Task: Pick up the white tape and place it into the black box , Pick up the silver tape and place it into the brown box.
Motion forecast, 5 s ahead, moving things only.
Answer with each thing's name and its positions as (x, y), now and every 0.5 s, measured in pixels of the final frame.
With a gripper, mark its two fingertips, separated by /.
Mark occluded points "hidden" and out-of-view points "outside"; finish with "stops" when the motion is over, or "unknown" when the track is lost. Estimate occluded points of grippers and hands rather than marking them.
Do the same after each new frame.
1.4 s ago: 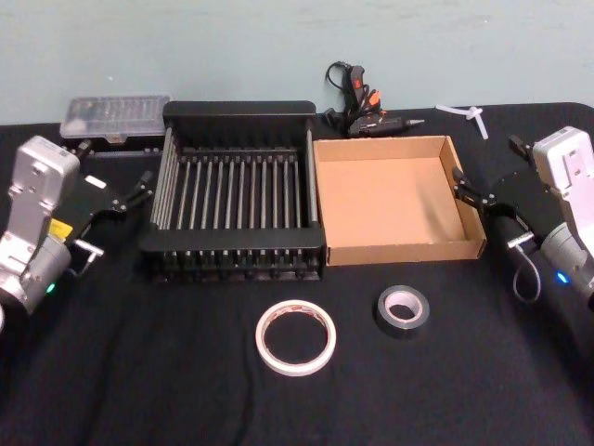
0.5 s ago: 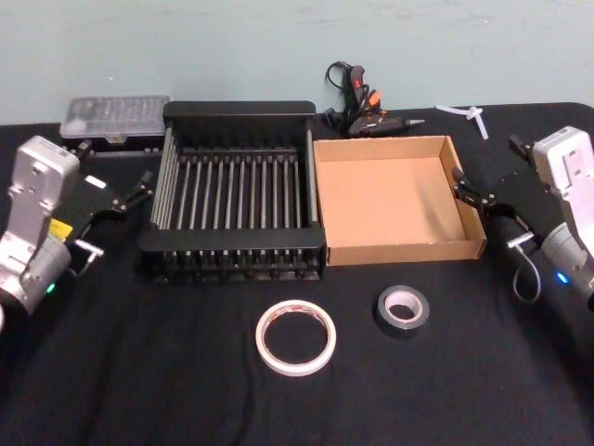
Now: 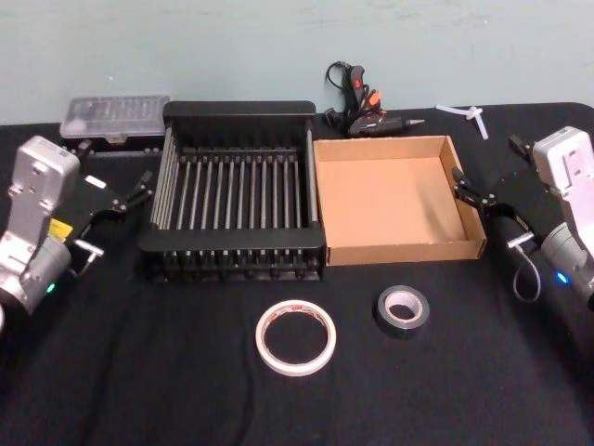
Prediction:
robot's right gripper: (461, 168)/(515, 141) (456, 170)/(510, 142) (441, 188)/(493, 160) (426, 227)/(478, 200) (420, 265)/(470, 237) (416, 293)/(465, 268) (413, 299)/(461, 273) (406, 299)/(453, 274) (402, 299)/(448, 273) (402, 299)/(448, 273) (408, 295)/(441, 276)

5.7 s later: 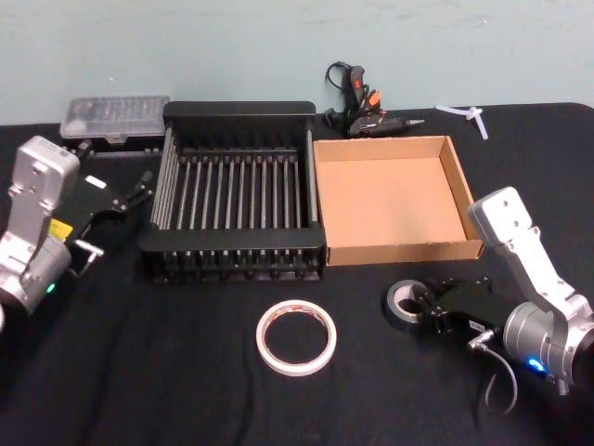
silver tape roll: (409, 306) (412, 282) (414, 259) (411, 226) (409, 193) (406, 168) (402, 176) (399, 189) (398, 200) stops
robot's right gripper: (423, 288)/(431, 284) (421, 280)/(429, 276) (427, 242)/(436, 238) (442, 183)/(451, 178) (432, 149)/(440, 144) (415, 157)/(422, 153) (409, 170)/(417, 165) (406, 170)/(419, 162) (396, 175)/(428, 156) (392, 177)/(435, 152) (386, 201)/(429, 175)

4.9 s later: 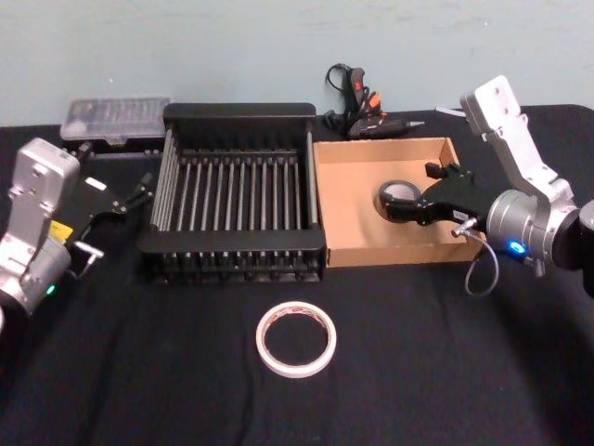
robot's right gripper: (388, 192)/(431, 167) (380, 234)/(422, 206) (354, 268)/(394, 234) (322, 289)/(359, 252) (315, 312)/(352, 275) (307, 319)/(343, 281) (303, 324)/(339, 285) (304, 326)/(339, 288) (307, 322)/(335, 291) (316, 313)/(328, 300) (321, 309)/(326, 304)

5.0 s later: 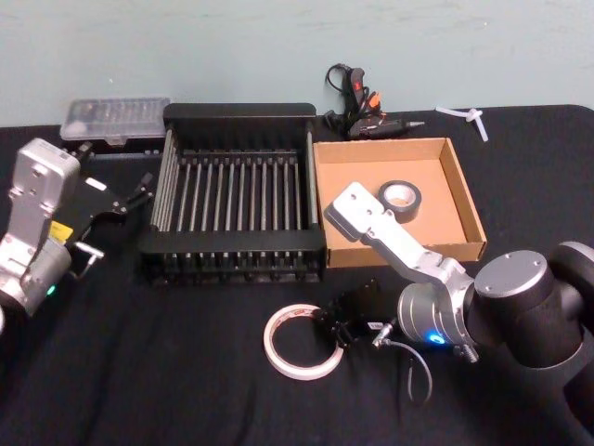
white tape roll: (303, 342) (300, 336) (291, 310) (287, 249) (286, 196) (285, 160) (278, 151) (270, 161) (271, 179) (272, 187) (272, 190)
robot's right gripper: (321, 309)/(326, 304) (319, 304)/(323, 299) (309, 281)/(313, 276) (311, 221)/(315, 216) (314, 160)/(319, 155) (312, 131)/(317, 126) (302, 125)/(307, 121) (287, 137)/(292, 133) (286, 138)/(291, 133) (275, 144)/(298, 125) (270, 149)/(310, 115)

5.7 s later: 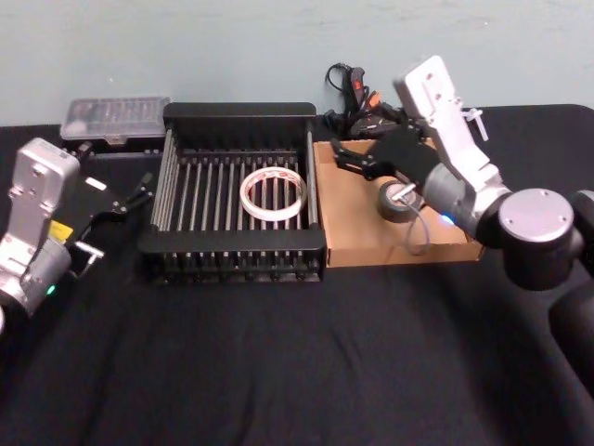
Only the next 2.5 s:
robot's right gripper: (338, 138)/(385, 107) (381, 155)/(431, 124) (390, 165)/(440, 135) stops

